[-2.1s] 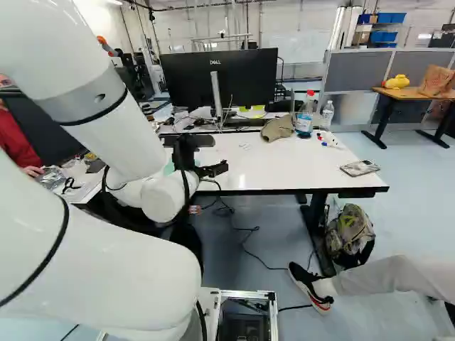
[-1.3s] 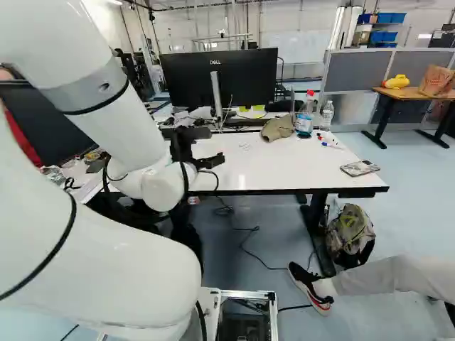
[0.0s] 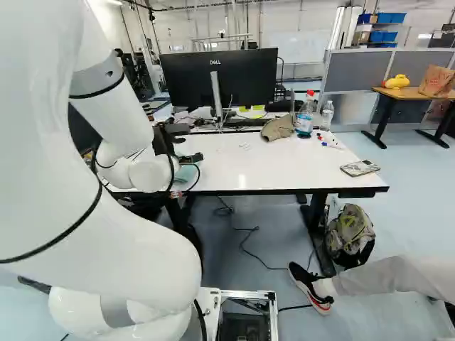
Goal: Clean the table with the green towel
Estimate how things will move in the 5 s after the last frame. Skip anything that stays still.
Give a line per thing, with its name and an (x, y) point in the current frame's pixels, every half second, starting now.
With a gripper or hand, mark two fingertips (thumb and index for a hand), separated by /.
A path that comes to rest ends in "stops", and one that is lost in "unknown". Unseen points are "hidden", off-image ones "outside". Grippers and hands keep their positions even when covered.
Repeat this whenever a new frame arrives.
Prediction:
green towel: (177, 167) (177, 167) (178, 166) (179, 165) (182, 161) (186, 155) (191, 148) (200, 139) (205, 136) (208, 135) (211, 136)
robot's right gripper: (170, 160)/(200, 157) (168, 166)/(198, 163) (167, 170)/(197, 168) (173, 170)/(192, 168) (181, 169)/(185, 169) (183, 163)/(187, 163) (192, 152)/(197, 151) (201, 144)/(205, 144) (205, 139)/(209, 139) (208, 135)/(211, 135) (211, 137)/(215, 137)

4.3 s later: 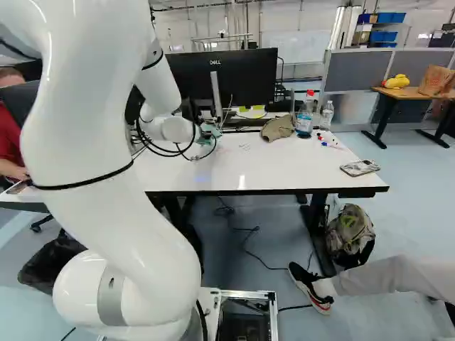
green towel: (208, 134) (210, 136) (212, 139) (212, 143) (212, 144) (212, 145) (213, 147) (213, 148) (221, 146) (228, 145) (231, 145)
person's hand: (37, 172)/(33, 178) (41, 171)/(37, 177) (43, 170)/(39, 176) (43, 170)/(39, 176) (44, 170)/(40, 176) (45, 169)/(40, 175) (46, 168)/(41, 174) stops
robot's right gripper: (207, 137)/(211, 137) (209, 135)/(213, 135) (211, 141)/(215, 141) (212, 144)/(215, 144) (212, 145)/(215, 145) (212, 147)/(215, 147) (211, 151)/(215, 151) (214, 151)/(217, 151) (221, 147)/(225, 147) (230, 147)/(233, 147) (232, 148)/(235, 149)

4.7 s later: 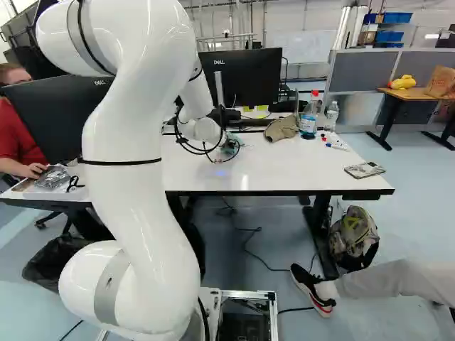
green towel: (231, 145) (231, 145) (231, 146) (225, 146) (218, 148) (216, 146) (221, 143) (227, 143) (227, 146) (223, 149) (218, 148)
robot's right gripper: (232, 148)/(235, 148) (232, 148)/(235, 148) (231, 147)/(235, 148) (227, 150)/(231, 151) (218, 150)/(222, 151) (216, 147)/(219, 147) (221, 143)/(225, 144) (229, 144)/(233, 144) (229, 148)/(233, 148) (224, 152)/(228, 152) (217, 151)/(221, 152)

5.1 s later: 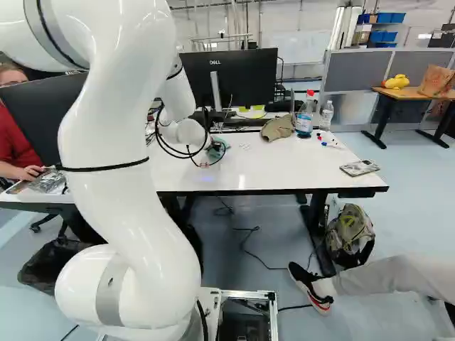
green towel: (217, 148) (216, 145) (215, 142) (214, 142) (211, 146) (209, 150) (208, 153) (210, 149) (217, 140) (227, 135) (238, 132)
robot's right gripper: (216, 150)/(220, 151) (218, 146)/(221, 146) (217, 144)/(221, 144) (213, 141)/(217, 142) (210, 146)/(214, 146) (208, 151)/(212, 151) (208, 156)/(212, 156) (208, 154)/(213, 154) (217, 142)/(221, 143) (228, 138)/(232, 138) (238, 135)/(242, 135)

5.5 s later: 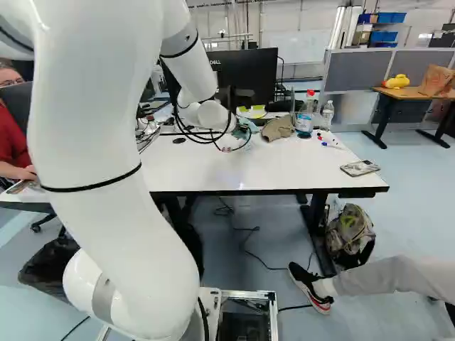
green towel: (243, 129) (242, 129) (242, 136) (242, 141) (242, 143) (242, 144) (242, 146) (244, 145) (249, 144) (255, 144) (247, 146)
robot's right gripper: (244, 131)/(248, 132) (242, 131)/(246, 131) (242, 138)/(246, 138) (242, 143)/(246, 144) (242, 144)/(246, 144) (242, 145)/(246, 146) (241, 148)/(245, 148) (243, 148)/(246, 148) (250, 145)/(254, 146) (254, 147)/(258, 148) (247, 150)/(251, 151)

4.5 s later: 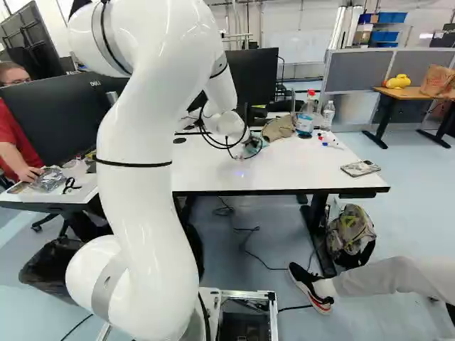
green towel: (255, 144) (247, 146) (240, 146) (238, 143) (244, 141) (251, 141) (250, 145) (246, 148) (241, 149) (239, 147) (243, 144)
robot's right gripper: (254, 147)/(258, 148) (247, 150)/(251, 151) (238, 148)/(242, 149) (237, 145)/(240, 145) (244, 142)/(247, 143) (253, 142)/(256, 143) (251, 146)/(255, 147) (246, 150)/(250, 151) (238, 153)/(242, 153) (238, 149)/(242, 149) (242, 145)/(245, 146)

